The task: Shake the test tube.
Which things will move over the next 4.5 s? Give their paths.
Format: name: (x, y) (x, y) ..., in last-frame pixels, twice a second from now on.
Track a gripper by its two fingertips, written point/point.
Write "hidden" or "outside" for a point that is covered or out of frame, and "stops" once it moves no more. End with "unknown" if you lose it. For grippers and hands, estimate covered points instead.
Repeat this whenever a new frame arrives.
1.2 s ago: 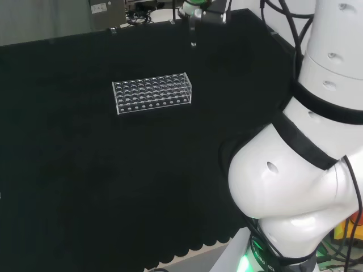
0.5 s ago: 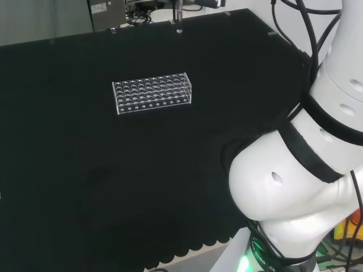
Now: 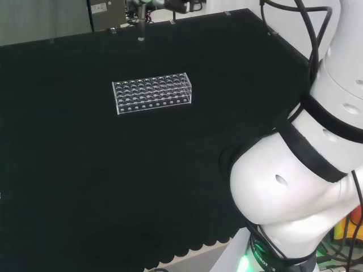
clear test tube: (142, 23) (137, 32) (178, 41) (190, 39) (203, 38) (166, 37) (152, 37) (170, 36) (194, 34) (214, 32)
robot gripper: (139, 7)/(146, 7) (134, 16)/(141, 16) (174, 25)/(181, 25) (187, 24)/(193, 24) (199, 23)/(206, 23) (162, 21)/(169, 21) (148, 21)/(155, 21) (166, 21)/(173, 21) (190, 19)/(197, 19) (209, 18)/(216, 18)

